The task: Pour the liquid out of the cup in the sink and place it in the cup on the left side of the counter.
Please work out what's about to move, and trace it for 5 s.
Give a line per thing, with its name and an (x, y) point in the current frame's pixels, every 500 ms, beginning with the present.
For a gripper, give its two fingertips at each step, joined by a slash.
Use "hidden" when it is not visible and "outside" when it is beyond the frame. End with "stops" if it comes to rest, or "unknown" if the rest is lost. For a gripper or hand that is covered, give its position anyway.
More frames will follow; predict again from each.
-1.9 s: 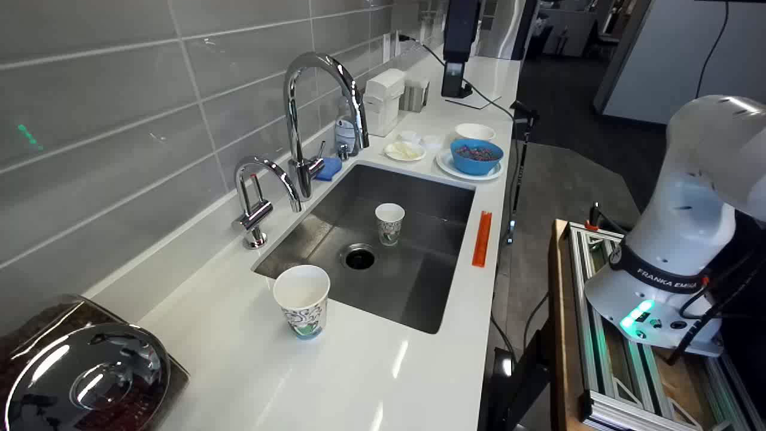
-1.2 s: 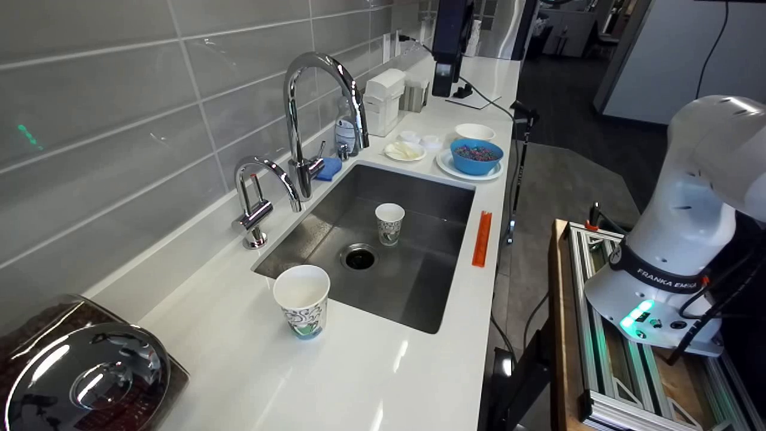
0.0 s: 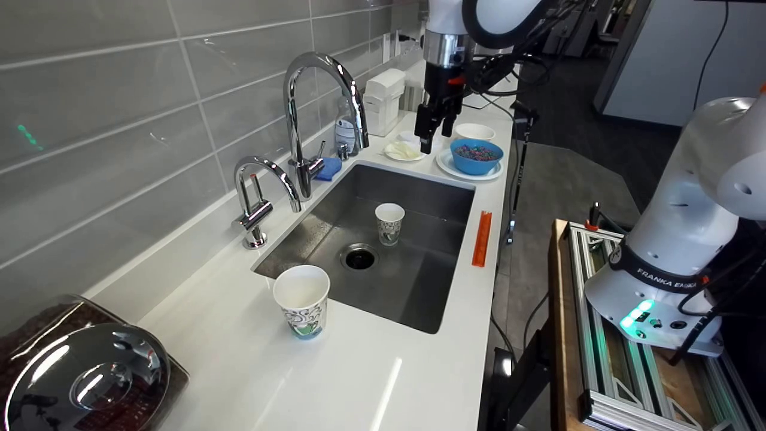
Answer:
gripper: (445, 136)/(426, 152) (420, 148)/(401, 163) (418, 152)/(397, 165) (435, 158)/(413, 169) (435, 158)/(413, 169) (434, 182)/(414, 196) (424, 192)/(407, 204) (415, 195)/(399, 207) (409, 199)/(395, 209) (401, 207)/(398, 210) (398, 209)/(398, 209)

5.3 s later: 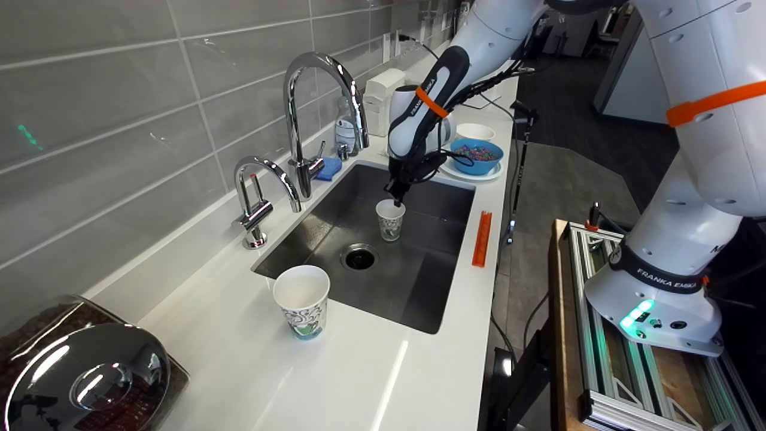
patterned white paper cup: (390, 219) (398, 208) (406, 196) (409, 182) (410, 169) (415, 162) (420, 154) hidden hidden hidden hidden
gripper: (399, 205)/(398, 205) (405, 194)/(404, 195) (415, 181)/(414, 182) (414, 166)/(414, 166) (416, 152)/(415, 153) (419, 146)/(418, 147) (428, 139)/(427, 140) (435, 134)/(435, 135) (441, 126)/(441, 128) (444, 121)/(443, 123) (445, 112)/(444, 113)

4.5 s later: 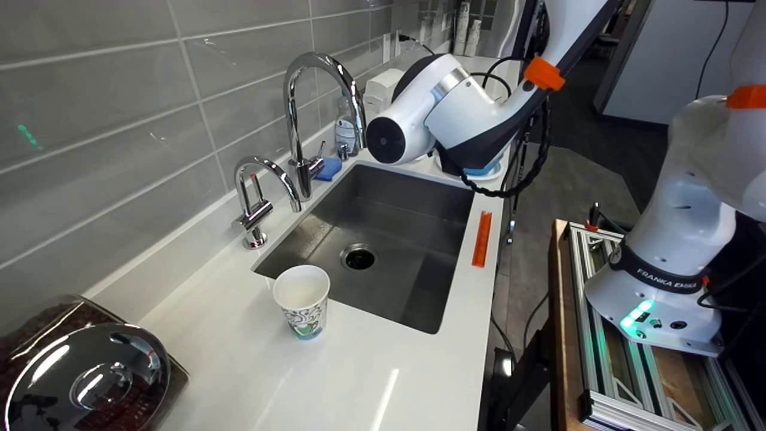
patterned white paper cup: hidden hidden hidden (446, 99) (441, 91) (444, 85) (443, 87) hidden (428, 120) (433, 138) (426, 157)
gripper: (444, 121)/(443, 122) (445, 111)/(444, 112) (445, 103)/(444, 104) (435, 99)/(434, 100) (429, 95)/(428, 96) (434, 86)/(434, 87) (430, 89)/(430, 91) (430, 90)/(430, 91) (434, 100)/(433, 101) (440, 118)/(439, 120) (429, 136)/(429, 137)

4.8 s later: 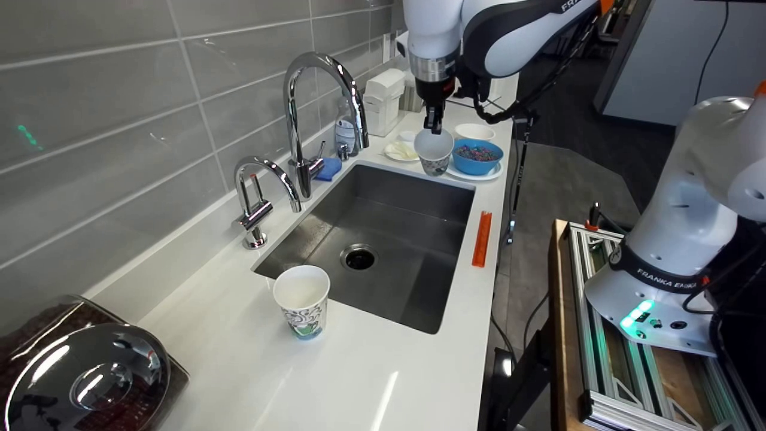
patterned white paper cup: (434, 151) (412, 165) (390, 179) (369, 193) (367, 198) (364, 212) (358, 227) (346, 237) (320, 248) (296, 253) (286, 252)
gripper: (436, 130)/(436, 131) (417, 143)/(417, 144) (386, 151)/(386, 152) (361, 167)/(362, 168) (357, 171)/(358, 172) (350, 186)/(351, 187) (343, 198)/(344, 199) (326, 208)/(327, 209) (301, 218)/(302, 219) (275, 223)/(277, 224) (265, 218)/(266, 220)

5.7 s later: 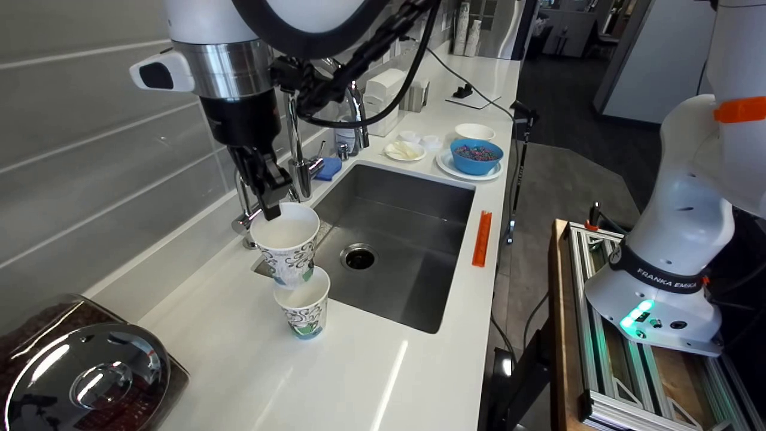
patterned white paper cup: (287, 243) (295, 245) (298, 250) (299, 256) (301, 263) (301, 274) (301, 286) stops
gripper: (272, 213)/(273, 214) (280, 215)/(281, 216) (280, 222)/(281, 223) (281, 228)/(282, 229) (284, 231)/(286, 233) (282, 231)/(290, 237) (271, 222)/(299, 243) (278, 204)/(309, 229) (298, 174)/(319, 199) (327, 159)/(339, 182) (363, 140)/(366, 165)

